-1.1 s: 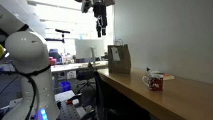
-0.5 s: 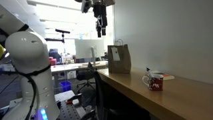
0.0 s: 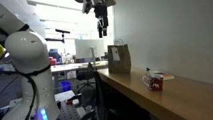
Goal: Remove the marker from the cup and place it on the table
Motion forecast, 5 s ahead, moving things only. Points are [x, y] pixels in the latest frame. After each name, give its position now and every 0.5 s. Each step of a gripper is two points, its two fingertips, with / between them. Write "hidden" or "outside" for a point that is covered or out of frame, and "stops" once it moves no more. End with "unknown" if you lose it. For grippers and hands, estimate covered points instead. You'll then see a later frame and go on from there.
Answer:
gripper: [106, 36]/[101, 38] [114, 40]/[111, 41] [121, 41]/[118, 42] [125, 48]/[124, 47] [132, 56]/[134, 54] [138, 61]/[141, 57] [141, 63]/[144, 59] [144, 67]/[148, 62] [146, 70]/[153, 65] [146, 73]/[154, 68] [146, 74]/[152, 71]

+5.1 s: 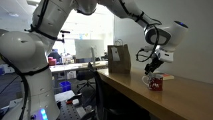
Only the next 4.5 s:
white marker with black cap: [153, 78] [154, 77] [153, 72] [153, 63] [163, 59] [175, 59] [190, 68] [194, 80] [191, 95] [189, 106]
gripper: [146, 74]/[151, 72] [148, 73]/[150, 72] [147, 69]/[148, 68] [145, 59]/[146, 58] [148, 55]/[149, 54] [162, 57]/[164, 56] [175, 68]/[176, 66] [180, 75]/[181, 73] [182, 74]/[184, 71] [180, 70]/[183, 65]

